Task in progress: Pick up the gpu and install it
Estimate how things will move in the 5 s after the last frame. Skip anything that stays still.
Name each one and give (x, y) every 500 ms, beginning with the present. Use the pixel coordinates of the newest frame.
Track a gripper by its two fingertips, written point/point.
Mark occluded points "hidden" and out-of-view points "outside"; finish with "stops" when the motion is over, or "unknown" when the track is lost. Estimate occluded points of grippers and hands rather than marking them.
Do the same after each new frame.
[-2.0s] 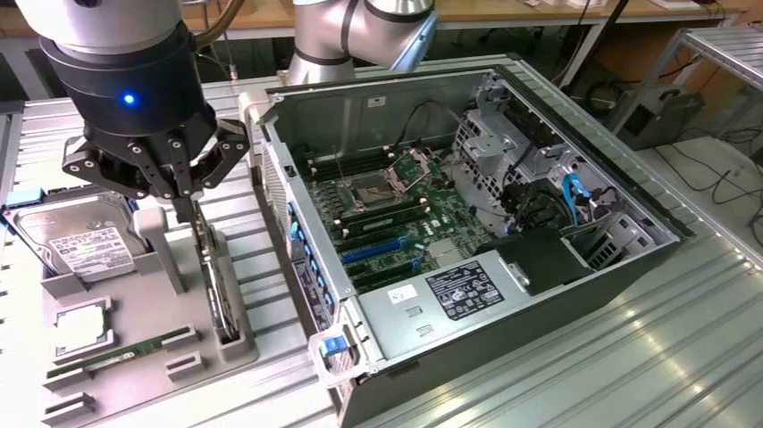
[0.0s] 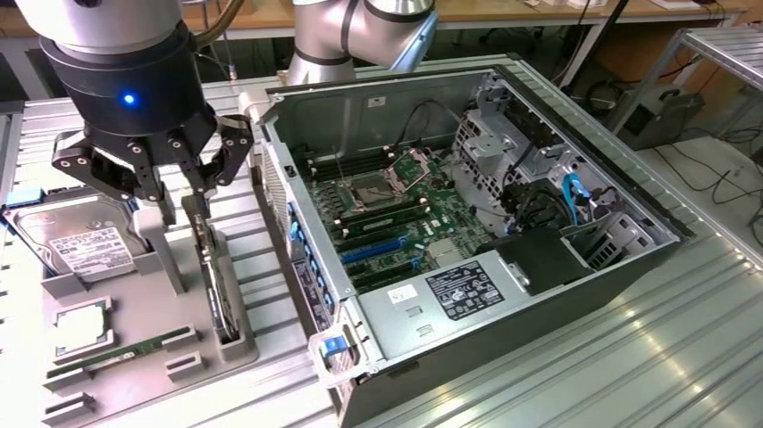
gripper: (204, 213)/(176, 218) (209, 218)/(171, 225) (208, 225)/(171, 232) (209, 234)/(173, 241) (210, 241)/(174, 248) (211, 247)/(177, 254) (212, 253)/(178, 260) (215, 257)/(182, 265) (218, 262)/(185, 269) (221, 267)/(189, 274) (223, 271)/(192, 279)

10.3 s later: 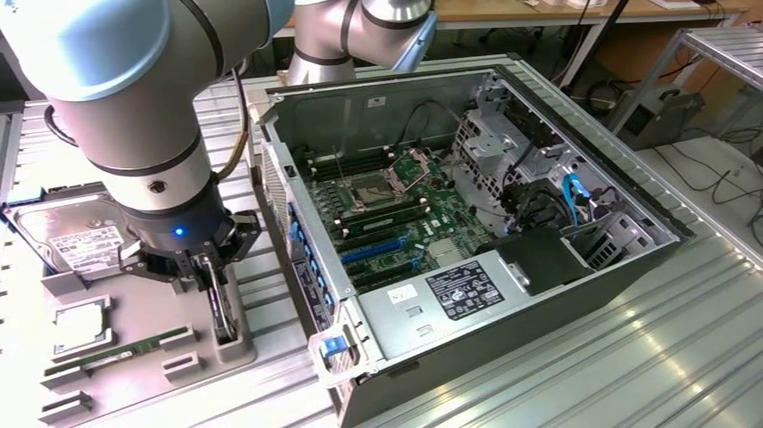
graphics card: (213, 276) (213, 274) (211, 272) (210, 269) (208, 265) (206, 262) (206, 256) (208, 247) (212, 236) (222, 222) (237, 207)
gripper: (219, 281)/(204, 286) (218, 280)/(203, 285) (216, 277)/(201, 281) (214, 272)/(199, 277) (214, 267)/(198, 272) (214, 260)/(197, 264) (214, 254)/(197, 259) (214, 243)/(197, 248) (220, 230)/(201, 235) (231, 214)/(211, 219) (243, 199)/(223, 204)

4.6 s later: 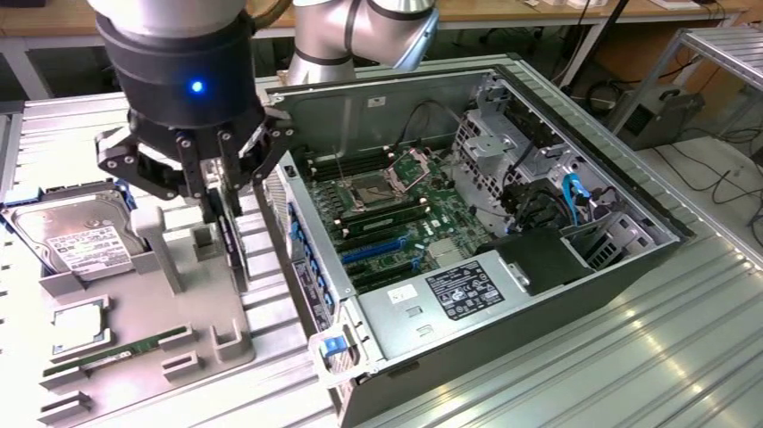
graphics card: (224, 219) (240, 204) (264, 193) (296, 184) (324, 178) (351, 172) (376, 166) (401, 160) (422, 156) (438, 153) (444, 152)
gripper: (233, 211)/(214, 216) (248, 195)/(227, 200) (272, 180)/(252, 185) (307, 171)/(287, 175) (333, 164)/(315, 168) (359, 159)/(342, 162) (383, 156)/(367, 159) (414, 150)/(400, 153) (436, 148)/(423, 151) (452, 148)/(440, 150) (458, 149)/(446, 151)

